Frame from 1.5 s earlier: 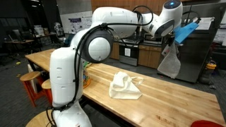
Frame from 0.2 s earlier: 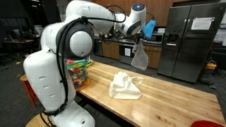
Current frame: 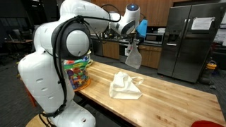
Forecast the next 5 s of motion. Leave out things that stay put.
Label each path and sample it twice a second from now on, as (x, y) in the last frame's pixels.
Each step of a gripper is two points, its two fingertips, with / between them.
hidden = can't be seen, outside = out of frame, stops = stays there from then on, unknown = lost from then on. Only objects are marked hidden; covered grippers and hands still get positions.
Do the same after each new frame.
gray cloth: (133, 56) (132, 60) (130, 65) (129, 68) (130, 68) (131, 68) (131, 68) (131, 68) (130, 69) (127, 69) (119, 70)
gripper: (132, 42)/(132, 42) (126, 46)/(126, 47) (125, 55)/(125, 55) (124, 57)/(124, 58) (131, 56)/(131, 56) (130, 56)/(130, 57) (130, 56)/(130, 57) (130, 56)/(130, 57) (130, 56)/(130, 57) (125, 57)/(125, 57) (112, 61)/(112, 62)

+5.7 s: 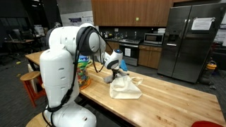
gray cloth: (114, 77) (122, 83) (131, 88) (134, 89) (135, 84) (126, 80) (115, 72) (114, 58) (110, 60) (105, 67) (113, 77)
cream canvas tote bag: (125, 88) (136, 93) (147, 102) (151, 105) (147, 101) (142, 98) (140, 96) stops
gripper: (114, 77)/(114, 77) (126, 85)/(126, 85) (132, 92)/(132, 92) (139, 96)/(139, 97) (127, 84)/(127, 84) (113, 74)/(113, 74) (109, 64)/(110, 65) (113, 49)/(113, 49) (106, 48)/(107, 48) (104, 59)/(104, 59) (119, 77)/(119, 78)

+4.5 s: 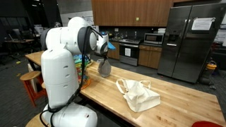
gray cloth: (104, 68) (114, 78) (129, 86) (135, 85) (131, 82) (127, 79) (119, 76) (118, 76) (119, 77) (123, 79) (129, 83)
cream canvas tote bag: (140, 96) (140, 96) (153, 107) (157, 111) (155, 108) (151, 103) (144, 96) (142, 95) (142, 95) (143, 96) (146, 100)
gripper: (105, 60)/(105, 60) (120, 78)/(120, 79) (135, 90)/(135, 91) (143, 90)/(143, 90) (135, 84)/(134, 84) (132, 82)/(132, 83) (123, 79)/(123, 80) (122, 79)/(122, 80) (124, 80)/(124, 80) (127, 83)/(127, 83) (133, 87)/(133, 88)

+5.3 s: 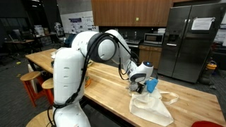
gray cloth: (134, 87) (137, 90) (136, 89) (129, 83) (123, 80) (119, 78) (114, 76) (116, 77) (117, 76) (122, 79) (128, 83)
cream canvas tote bag: (151, 107) (154, 111) (154, 110) (151, 108) (147, 104) (141, 99) (136, 95) (136, 95) (136, 95) (138, 100) (140, 105)
gripper: (139, 92)/(138, 92) (142, 96)/(142, 96) (140, 94)/(140, 94) (131, 88)/(131, 88) (125, 84)/(125, 84) (118, 80)/(118, 81) (118, 80)/(118, 80) (121, 81)/(121, 81) (121, 81)/(121, 81) (128, 84)/(128, 84) (135, 89)/(134, 89)

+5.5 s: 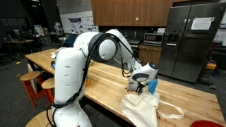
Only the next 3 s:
gray cloth: (133, 86) (126, 81) (115, 77) (112, 77) stops
cream canvas tote bag: (143, 110) (141, 107) (132, 99) (130, 96) stops
gripper: (137, 91)/(137, 92) (126, 85)/(126, 86) (116, 81)/(116, 82) (114, 80)/(114, 81) stops

